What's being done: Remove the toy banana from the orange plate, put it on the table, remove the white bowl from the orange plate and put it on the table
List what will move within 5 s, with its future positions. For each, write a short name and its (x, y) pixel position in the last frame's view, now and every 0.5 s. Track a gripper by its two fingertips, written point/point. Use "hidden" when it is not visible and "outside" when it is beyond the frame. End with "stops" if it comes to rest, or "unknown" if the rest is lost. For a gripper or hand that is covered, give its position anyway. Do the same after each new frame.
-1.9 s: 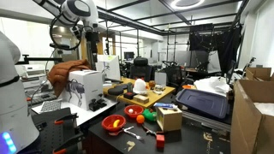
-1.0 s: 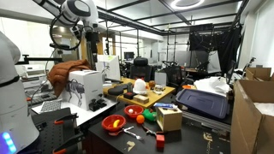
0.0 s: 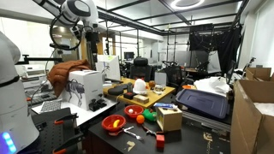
gripper: (96, 61)/(96, 62) (102, 67)/(102, 68) (116, 76)/(113, 75) (121, 86)/(118, 84) (119, 94)/(113, 91) (116, 100)/(109, 96) (112, 107)/(104, 103) (112, 110)/(103, 107) (112, 110)/(103, 108) (116, 116)/(107, 114) (124, 122)/(115, 119)

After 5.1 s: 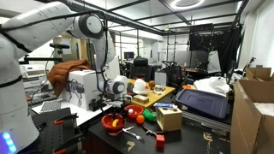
gripper: (124, 122)/(115, 119) (122, 119)/(113, 116) (121, 118)/(113, 114) (121, 115)/(114, 111) (113, 119)/(110, 114) (110, 121)/(111, 116) (106, 124)/(111, 119) (104, 123)/(110, 119) (107, 124)/(113, 120) (112, 123)/(117, 119) (114, 123)/(119, 118)

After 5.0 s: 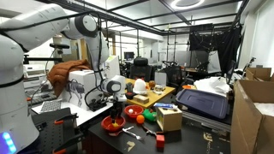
yellow toy banana: (115, 124) (116, 124) (116, 123) (117, 123) (117, 123) (117, 122) (117, 121) (118, 119) (120, 116) (125, 118) (133, 122)
gripper: (114, 123)/(119, 118) (117, 121)/(122, 116) (117, 122)/(121, 117) (117, 123)/(121, 118) (114, 124)/(119, 119) (115, 124)/(118, 121) (116, 123)/(117, 122) (116, 116)/(117, 115) (117, 115)/(118, 113) (124, 118)/(125, 117) (132, 122)/(133, 121)

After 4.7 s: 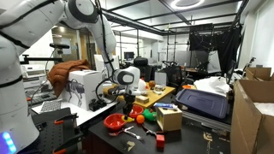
yellow toy banana: (128, 119) (135, 124) (141, 129) (141, 131) stops
gripper: (126, 119)/(127, 118) (135, 124)/(136, 122) (139, 129)/(141, 127) (138, 132)/(142, 129) (138, 129)/(144, 124) (139, 121)/(144, 116) (140, 114)/(144, 108) (136, 110)/(138, 104) (133, 107)/(134, 101) (131, 110)/(132, 103) (132, 110)/(132, 104)

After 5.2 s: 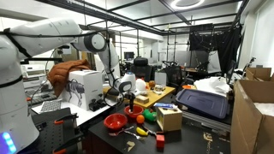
small white ball: (131, 111) (131, 111) (131, 111) (132, 111) (134, 111) (138, 112) (139, 114) (140, 118) (139, 119) (135, 119) (131, 118)
gripper: (132, 111)/(132, 105) (132, 114)/(132, 107) (132, 115)/(133, 110) (133, 114)/(133, 111) (136, 113)/(137, 110) (140, 113)/(140, 110) (142, 115)/(143, 112) (145, 120)/(146, 118) (144, 126)/(146, 123) (148, 125)/(149, 123) (148, 124)/(151, 119)

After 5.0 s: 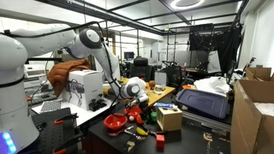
gripper: (148, 124)/(151, 119) (143, 121)/(147, 115) (140, 120)/(145, 115) (139, 120)/(144, 115) (139, 120)/(144, 115) (139, 119)/(143, 114) (140, 113)/(143, 108) (132, 104)/(132, 100) (120, 95)/(119, 91) (112, 84)/(110, 81) (110, 74)/(108, 72)

